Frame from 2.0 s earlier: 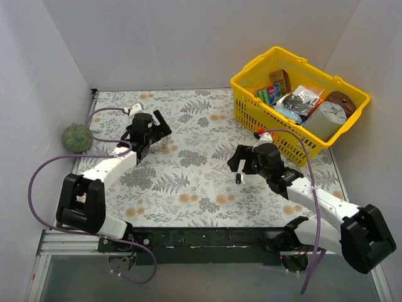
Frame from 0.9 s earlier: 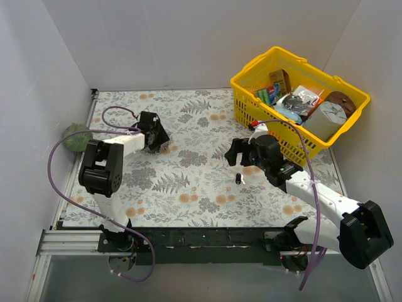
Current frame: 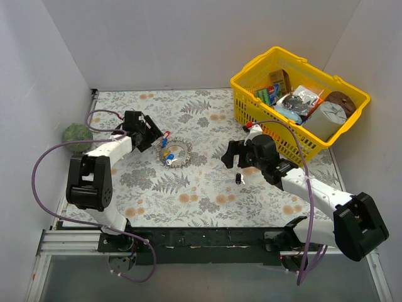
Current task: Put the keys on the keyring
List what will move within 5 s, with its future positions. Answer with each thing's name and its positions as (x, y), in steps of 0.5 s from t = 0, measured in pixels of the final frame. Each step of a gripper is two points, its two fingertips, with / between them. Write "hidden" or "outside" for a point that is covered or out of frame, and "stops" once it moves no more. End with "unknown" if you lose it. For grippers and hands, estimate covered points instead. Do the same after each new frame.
metal keyring disc with colored keys: (174, 152) (178, 152) (195, 155) (195, 155) (195, 155) (195, 155) (195, 155) (195, 155) (196, 156) (199, 156) (200, 169)
robot's left gripper: (152, 145)/(163, 135) (160, 149)/(171, 140) (173, 152)/(186, 145) (169, 144)/(183, 138) (173, 150)/(186, 145) (174, 150)/(187, 146) (172, 144)/(186, 141) (172, 145)/(185, 143) (170, 154)/(183, 151) (178, 154)/(190, 149) (182, 154)/(194, 149)
robot's right gripper: (222, 158)/(239, 155) (220, 159)/(236, 155) (219, 160)/(235, 155) (213, 156)/(225, 154) (210, 159)/(213, 159) (208, 173)/(210, 172) (212, 158)/(218, 157) (211, 149)/(215, 148) (199, 144)/(199, 144) (203, 158)/(203, 158) (195, 180)/(195, 180)

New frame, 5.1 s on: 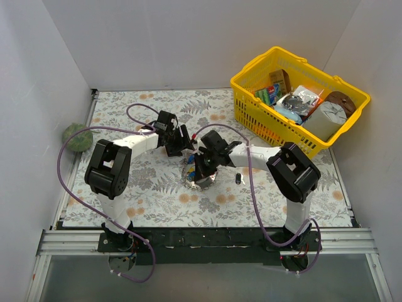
robot's left gripper: (182, 154)/(194, 149) (176, 157)/(188, 152) (178, 170)/(189, 164) (182, 167)/(193, 161) (181, 162)/(192, 157) (178, 168)/(189, 163) (182, 170)/(192, 164) (185, 162)/(196, 157) (185, 154)/(196, 149) (175, 160)/(187, 155) (174, 161)/(187, 157)
robot's right gripper: (195, 180)/(195, 180) (216, 144)/(216, 144) (222, 168)/(222, 168) (214, 182)/(214, 182) (213, 182)/(213, 182) (222, 167)/(222, 167) (219, 176)/(219, 176) (210, 183)/(210, 183) (200, 180)/(200, 180) (216, 160)/(216, 160) (221, 168)/(221, 168)

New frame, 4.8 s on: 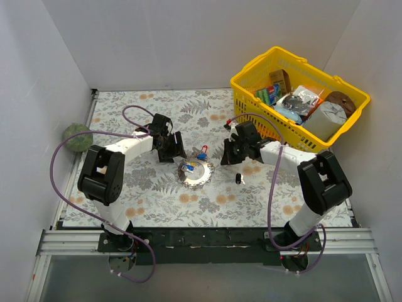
robot's left gripper: (174, 161)/(186, 157) (175, 161)/(187, 157) (179, 166)/(183, 164) (184, 175)/(185, 174) (179, 170)/(191, 165) (180, 166)/(192, 161) (175, 171)/(188, 166) (179, 165)/(192, 160) (179, 159)/(193, 155) (188, 161)/(200, 158) (198, 160)/(207, 157)
robot's right gripper: (221, 163)/(221, 163) (221, 170)/(221, 170) (212, 169)/(212, 169) (208, 164)/(208, 164) (210, 163)/(210, 163) (214, 158)/(214, 158) (210, 169)/(210, 169) (206, 183)/(206, 183) (207, 172)/(207, 172) (216, 172)/(222, 171) (211, 175)/(216, 175)

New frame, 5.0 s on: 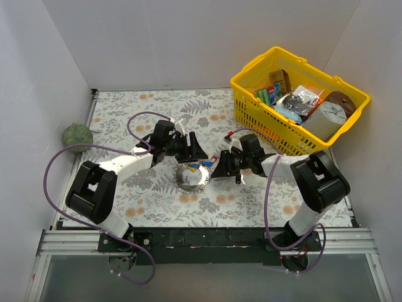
metal keyring disc with colored keys: (192, 176) (192, 176) (191, 176) (191, 176) (191, 176) (190, 173) (190, 165) stops
robot's left gripper: (198, 160)/(207, 157) (197, 162)/(207, 159) (196, 164)/(206, 161) (196, 164)/(205, 162) (192, 171)/(197, 170) (184, 170)/(185, 170) (190, 156)/(191, 156) (193, 160)/(194, 160) (195, 167)/(196, 167) stops
robot's right gripper: (211, 176)/(215, 175) (203, 180)/(206, 180) (203, 169)/(206, 168) (212, 167)/(215, 167) (216, 172)/(216, 172) (217, 171)/(217, 171) (218, 172)/(218, 172) (214, 172)/(214, 172) (207, 173)/(207, 173) (206, 169)/(206, 169) (207, 164)/(207, 164)

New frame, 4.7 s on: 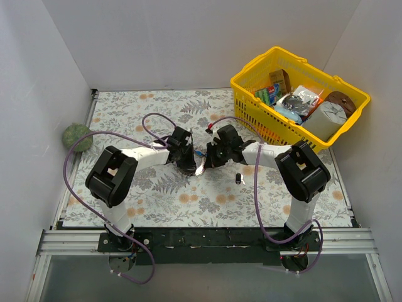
robot's left gripper: (194, 168)/(195, 168) (194, 171)/(195, 171) (193, 172)/(194, 172) (190, 174)/(191, 174) (189, 173)/(191, 173) (199, 162)/(204, 161) (210, 169)/(212, 169) (200, 177)/(202, 177) (196, 160)/(205, 159) (183, 169)/(193, 166) (182, 173)/(190, 170)
robot's right gripper: (205, 166)/(205, 166) (209, 162)/(209, 162) (210, 161)/(211, 161) (210, 167)/(212, 166) (205, 175)/(206, 175) (218, 159)/(220, 159) (223, 163)/(224, 162) (213, 174)/(217, 172) (204, 177)/(211, 171) stops

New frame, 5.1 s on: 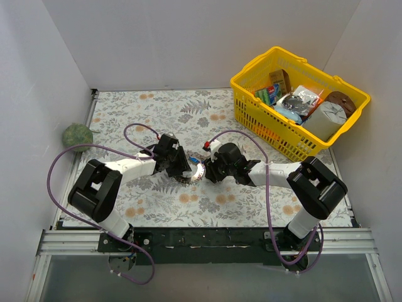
robot's left gripper: (182, 173)/(190, 170) (182, 173)/(191, 169) (183, 173)/(191, 169) (183, 173)/(191, 170) (183, 173)/(191, 170) (183, 173)/(191, 170) (184, 175)/(186, 174) (180, 179)/(181, 178) (181, 161)/(191, 158) (182, 157)/(196, 154) (180, 163)/(194, 159)
robot's right gripper: (205, 176)/(210, 172) (208, 175)/(214, 170) (206, 178)/(212, 172) (203, 177)/(208, 171) (202, 173)/(204, 171) (203, 172)/(203, 172) (203, 170)/(205, 169) (202, 169)/(207, 164) (205, 173)/(205, 173) (202, 176)/(202, 176) (198, 168)/(198, 168)

